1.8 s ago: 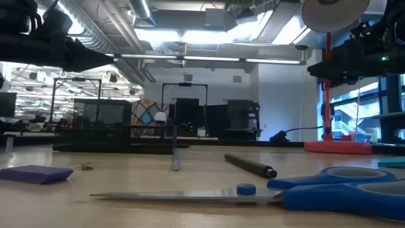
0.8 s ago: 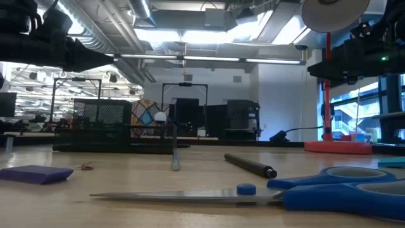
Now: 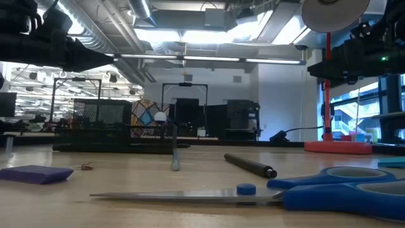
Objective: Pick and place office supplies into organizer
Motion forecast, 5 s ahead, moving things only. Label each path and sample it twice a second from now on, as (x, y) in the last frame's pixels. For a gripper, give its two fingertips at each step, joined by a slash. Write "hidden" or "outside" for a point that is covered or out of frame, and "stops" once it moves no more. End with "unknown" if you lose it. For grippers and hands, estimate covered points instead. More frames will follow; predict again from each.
robot's right gripper: (307, 67)/(310, 71) (307, 67)/(310, 71) (307, 67)/(310, 71) (307, 67)/(310, 71) (307, 67)/(310, 71) (307, 67)/(310, 71) (307, 66)/(310, 73) (308, 61)/(307, 69) (313, 59)/(308, 68) stops

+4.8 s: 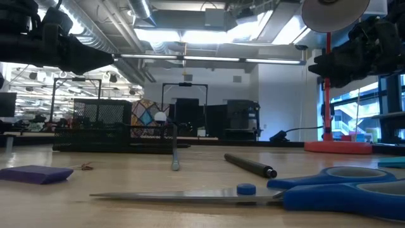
black pen: (161, 145) (161, 145) (161, 145) (161, 145) (161, 145) (161, 145) (161, 145) (165, 145) (163, 133) (164, 64) (149, 64)
robot's left gripper: (113, 62)/(112, 58) (115, 19)/(113, 12) (158, 49)/(161, 47) (180, 88)/(183, 88) (181, 134)/(183, 135) (180, 146)/(182, 147) (179, 149)/(180, 150) (184, 149)/(185, 150) (190, 125)/(190, 126) (189, 42)/(190, 42) (158, 32)/(158, 31)

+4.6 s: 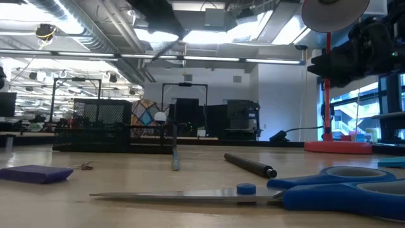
black pen: (165, 51) (146, 67) (127, 83) (120, 100) (121, 106) (121, 113) (101, 125) stops
robot's left gripper: (183, 33)/(183, 33) (153, 41)/(153, 41) (141, 67)/(141, 66) (132, 88)/(131, 87) (133, 86)/(133, 85) (133, 86)/(133, 84) (135, 83)/(134, 81) (146, 42)/(144, 39) (164, 18)/(160, 16) (197, 45)/(192, 48) (200, 38)/(196, 41)

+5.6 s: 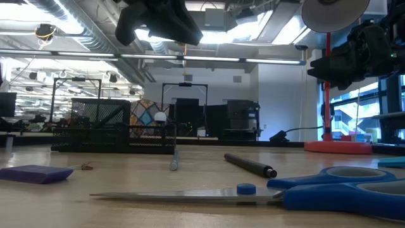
robot's left gripper: (201, 38)/(198, 42) (199, 43)/(191, 49) (201, 45)/(193, 53) (200, 47)/(192, 53) (202, 44)/(195, 49) (202, 41)/(192, 44) (203, 76)/(186, 80) (200, 95)/(185, 100) (201, 87)/(183, 92) (195, 82)/(172, 87) (194, 108)/(177, 110)

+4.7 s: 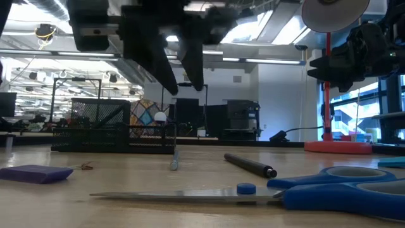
light blue pen: (175, 160) (175, 160) (174, 160) (173, 160) (173, 160) (171, 160) (173, 160) (171, 161) (187, 166) (188, 168) (176, 165)
robot's left gripper: (196, 90)/(174, 94) (195, 114)/(176, 117) (185, 136)/(162, 139) (176, 160)/(154, 162) (177, 161)/(155, 162) (171, 166)/(155, 167) (170, 167)/(159, 167) (170, 167)/(168, 167) (191, 173)/(191, 174) (189, 182)/(189, 182) (210, 189)/(209, 189)

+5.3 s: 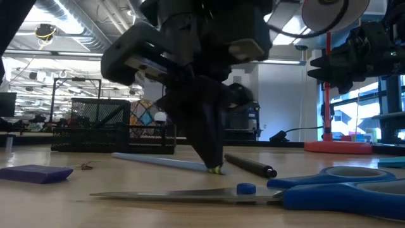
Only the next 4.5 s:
black pen: (101, 125) (101, 125) (101, 125) (101, 125) (101, 125) (104, 125) (107, 125) stops
light blue pen: (168, 163) (142, 160) (129, 158) (129, 158) (132, 158) (134, 149) (136, 137) (137, 126) (148, 47) (149, 31)
robot's left gripper: (199, 185)/(198, 185) (175, 180)/(175, 180) (156, 178)/(156, 178) (158, 177)/(157, 177) (162, 178)/(155, 179) (161, 178)/(154, 179) (158, 177)/(157, 177) (171, 117)/(170, 117) (185, 2)/(185, 1) outside

